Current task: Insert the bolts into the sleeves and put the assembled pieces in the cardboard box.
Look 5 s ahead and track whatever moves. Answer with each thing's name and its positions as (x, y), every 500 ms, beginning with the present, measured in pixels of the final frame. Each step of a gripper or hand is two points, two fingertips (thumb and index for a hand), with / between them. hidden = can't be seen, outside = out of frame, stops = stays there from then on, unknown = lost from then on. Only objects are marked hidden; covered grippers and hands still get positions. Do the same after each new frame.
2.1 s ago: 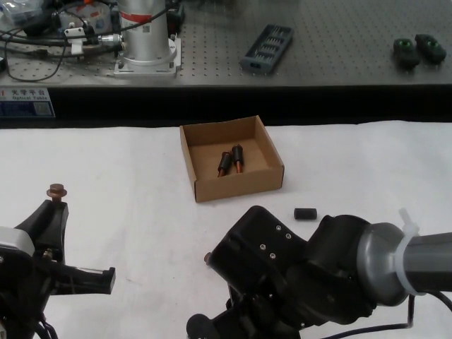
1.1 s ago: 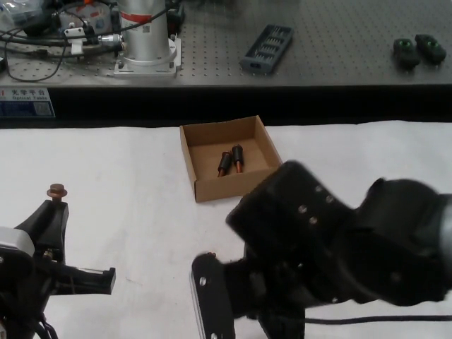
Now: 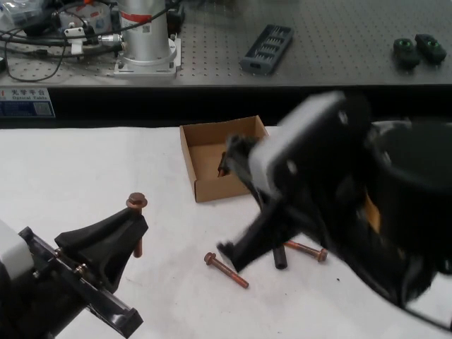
copper flange bolt: (137, 223) (163, 206) (190, 188) (217, 177) (244, 190) (250, 190) (251, 187) (253, 186) (254, 193) (255, 201) (255, 210)
black sleeve: (234, 147) (240, 181) (245, 215) (249, 242) (246, 239) (247, 237) (248, 238) stops
robot's left gripper: (134, 225)/(140, 229) (146, 217)/(151, 221) (181, 164)/(185, 169) (209, 174)/(213, 178) (247, 193)/(251, 197) (247, 190)/(251, 195) (247, 189)/(251, 193) (250, 183)/(253, 188) (255, 199)/(258, 204) (252, 205)/(255, 210) (251, 208)/(255, 213)
robot's right gripper: (239, 152)/(248, 146) (261, 242)/(268, 234) (261, 242)/(267, 235) (252, 249)/(258, 243) stops

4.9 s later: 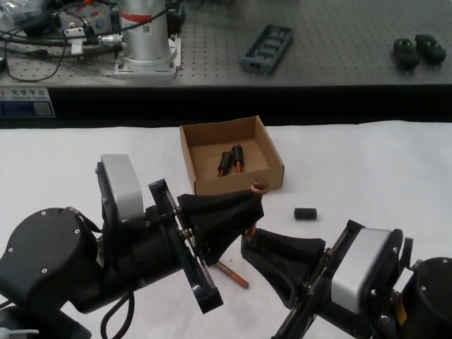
copper flange bolt: (255, 208) (255, 217) (255, 227) (255, 232) (258, 241) (272, 244) (302, 226) (318, 187) (334, 110) (315, 108) (288, 124)
black sleeve: (249, 240) (252, 244) (255, 248) (256, 249) (259, 245) (272, 243) (303, 226) (319, 184) (333, 106) (314, 104) (287, 119)
robot's left gripper: (251, 207)/(255, 212) (252, 215)/(255, 220) (252, 226)/(255, 231) (250, 232)/(254, 237) (239, 217)/(258, 244) (241, 209)/(257, 235) (185, 193)/(191, 198) (140, 188)/(141, 188) (138, 224)/(139, 225) (132, 243)/(133, 243) (106, 237)/(107, 237)
robot's right gripper: (250, 248)/(255, 241) (249, 249)/(255, 243) (257, 253)/(263, 247) (258, 253)/(263, 246) (259, 250)/(265, 244) (267, 243)/(273, 237) (302, 230)/(309, 224) (329, 178)/(337, 175) (338, 95)/(347, 92) (322, 104)/(330, 102) (281, 96)/(288, 95)

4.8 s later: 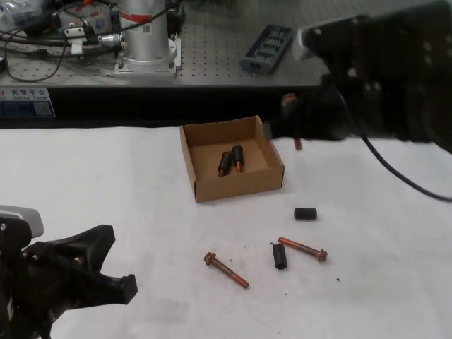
copper flange bolt: (293, 121) (280, 129) (268, 137) (257, 144) (255, 149) (253, 154) stops
black sleeve: (292, 116) (279, 124) (267, 132) (257, 140) (254, 146) (252, 151) stops
copper flange bolt: (226, 270) (226, 270) (226, 270) (226, 270) (226, 270) (226, 270) (226, 270) (226, 270) (218, 279) (209, 291) (199, 303)
copper flange bolt: (304, 249) (304, 249) (304, 249) (304, 249) (304, 249) (304, 249) (304, 249) (304, 249) (277, 253) (244, 257) (211, 261)
black sleeve: (280, 256) (280, 256) (280, 256) (280, 256) (280, 256) (280, 256) (280, 256) (280, 256) (256, 254) (225, 252) (195, 249)
human hand: outside outside outside outside outside outside outside (78, 238)/(115, 232) (112, 242)/(149, 234) (155, 246)/(191, 238) (198, 251)/(233, 241)
robot's right gripper: (295, 113)/(302, 111) (275, 100)/(281, 98) (257, 118)/(263, 118) (258, 137)/(263, 136) (255, 142)/(267, 141) (224, 86)/(240, 88) (226, 2)/outside (305, 158)/(320, 149) (325, 218)/(339, 207) (326, 216)/(341, 206) (304, 238)/(319, 232)

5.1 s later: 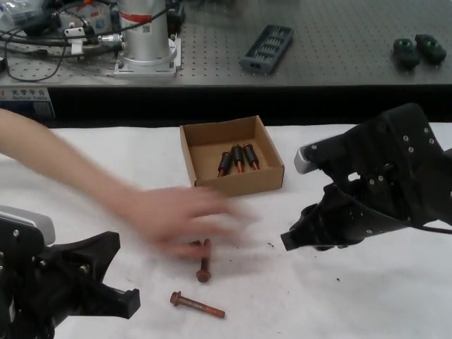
copper flange bolt: (205, 261) (205, 261) (205, 261) (205, 261) (205, 261) (205, 261) (205, 261) (205, 261) (205, 261) (205, 261) (211, 254)
black sleeve: hidden (268, 250) (259, 256) (259, 256) (259, 256) (259, 256) (260, 256) (258, 251) (251, 238) (244, 224) (251, 221)
human hand: (206, 252)/(242, 242) (199, 248)/(233, 256) outside outside outside outside outside outside outside outside outside
robot's left gripper: (112, 243)/(112, 243) (112, 243)/(113, 243) (112, 243)/(113, 243) (112, 243)/(113, 243) (112, 243)/(113, 243) (112, 243)/(113, 243) (81, 235)/(82, 236) (79, 235)/(80, 235) (79, 235)/(80, 235) (79, 235)/(80, 235) (103, 245)/(103, 245)
robot's right gripper: (299, 235)/(313, 230) (314, 217)/(334, 214) (289, 219)/(306, 219) (278, 238)/(297, 235) (269, 237)/(287, 231) (260, 258)/(279, 251) (254, 259)/(271, 252) (259, 260)/(267, 257) (261, 260)/(268, 257) (251, 232)/(258, 228) (240, 224)/(248, 220)

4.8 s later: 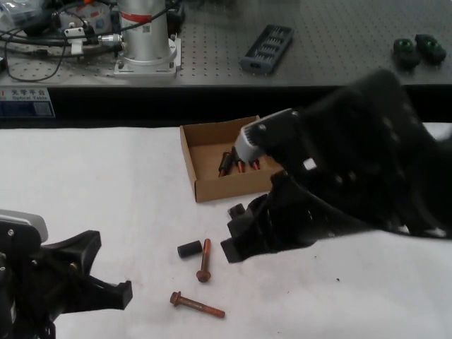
copper flange bolt: (197, 305) (216, 297) (235, 289) (254, 280) (254, 280) (254, 280) (233, 282) (234, 279) (230, 280) (225, 280) (222, 279)
copper flange bolt: (205, 261) (221, 244) (237, 226) (253, 209) (252, 206) stops
black sleeve: (189, 249) (189, 249) (189, 249) (189, 249) hidden hidden hidden hidden hidden hidden (199, 229)
black sleeve: (240, 216) (269, 229) (297, 242) (326, 256) (345, 252) (352, 246) stops
human hand: outside outside outside (136, 213)/(149, 210) (106, 242)/(131, 241) (197, 246)/(232, 236) (178, 155)/(198, 149) (106, 87)/(122, 76) outside outside outside
robot's left gripper: (87, 240)/(87, 240) (134, 250)/(139, 251) (145, 251)/(164, 256) (163, 243)/(184, 248) (193, 262)/(212, 267) (223, 247)/(242, 254) (217, 266)/(235, 273) (222, 273)/(240, 280) (225, 271)/(243, 278) (212, 233)/(229, 244) (218, 235)/(226, 254)
robot's right gripper: (239, 223)/(247, 219) (266, 251)/(274, 248) (318, 269)/(326, 265) (319, 265)/(327, 261) (337, 261)/(345, 258) (344, 255)/(352, 252) stops

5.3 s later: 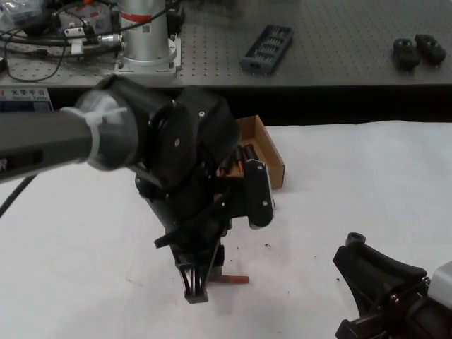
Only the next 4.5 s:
copper flange bolt: (222, 279) (222, 279) (222, 279) (222, 279) hidden hidden (177, 196) hidden (168, 238) hidden
robot's left gripper: (211, 250)/(214, 271) (219, 253)/(218, 275) (212, 266)/(211, 293) (211, 279)/(210, 295) (210, 278)/(213, 290) (208, 233)/(219, 240) (163, 205)/(175, 215) (157, 215)/(150, 231) (171, 247)/(158, 258) (158, 304)/(144, 314)

